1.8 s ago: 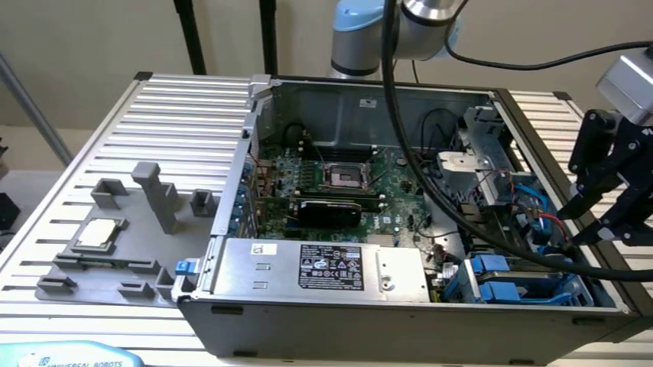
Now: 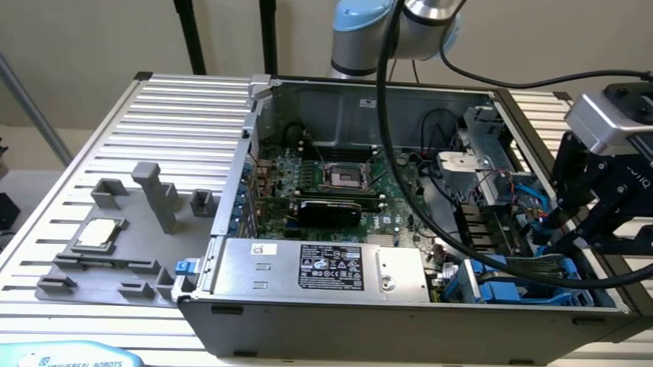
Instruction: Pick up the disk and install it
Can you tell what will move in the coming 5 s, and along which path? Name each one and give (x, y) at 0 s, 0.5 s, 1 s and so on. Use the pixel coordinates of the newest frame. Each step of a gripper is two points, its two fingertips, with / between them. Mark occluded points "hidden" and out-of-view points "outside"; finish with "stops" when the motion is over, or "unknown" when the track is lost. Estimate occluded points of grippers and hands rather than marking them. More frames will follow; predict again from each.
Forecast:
gripper: (550, 226)/(563, 247) (544, 227)/(556, 247) (537, 225)/(553, 253) (531, 221)/(551, 257) (529, 225)/(550, 261) (537, 240)/(559, 279) (545, 243)/(568, 283) (548, 236)/(570, 275) (551, 237)/(566, 266) (554, 236)/(568, 261) (557, 241)/(566, 258)

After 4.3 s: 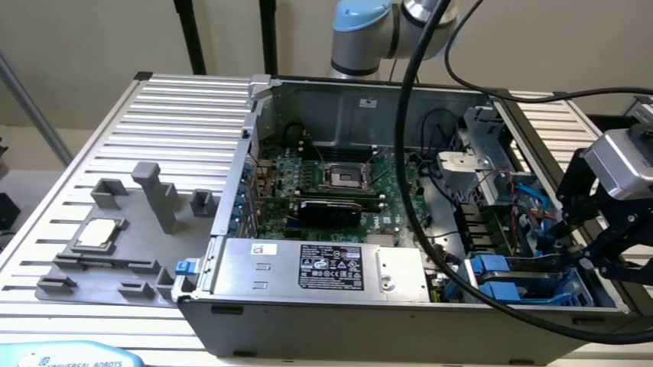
gripper: (553, 236)/(567, 262) (555, 237)/(569, 261) (557, 241)/(567, 258) (559, 245)/(564, 254) (560, 247)/(563, 253) (559, 247)/(562, 253) (547, 247)/(551, 253) (537, 247)/(540, 253) (536, 248)/(538, 254) stops

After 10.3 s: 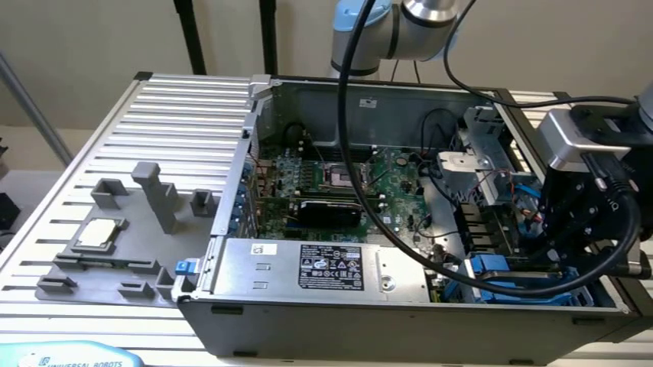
gripper: (537, 253)/(539, 258) (536, 252)/(538, 258) (535, 252)/(537, 258) (534, 253)/(537, 258) (534, 254)/(536, 259) (533, 255)/(535, 260) (532, 255)/(534, 260) (532, 253)/(535, 262) (539, 243)/(544, 255) (550, 231)/(556, 244) (552, 228)/(558, 240)

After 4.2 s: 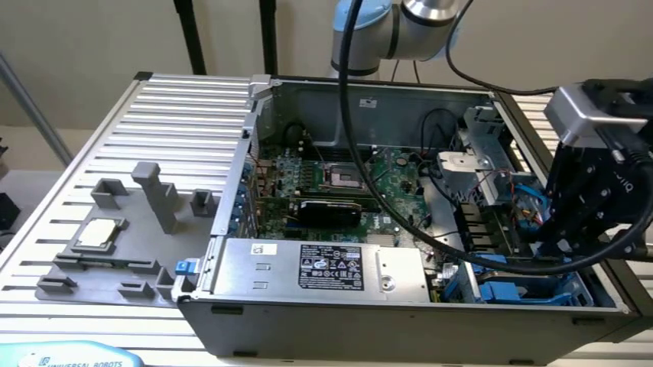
gripper: (543, 239)/(549, 251) (553, 229)/(559, 241) (550, 228)/(556, 240) (545, 230)/(551, 242) (541, 232)/(547, 244) (539, 233)/(544, 245) (538, 235)/(542, 243) (531, 236)/(534, 242) (526, 238)/(528, 243) (526, 241)/(528, 247) (526, 244)/(528, 249)

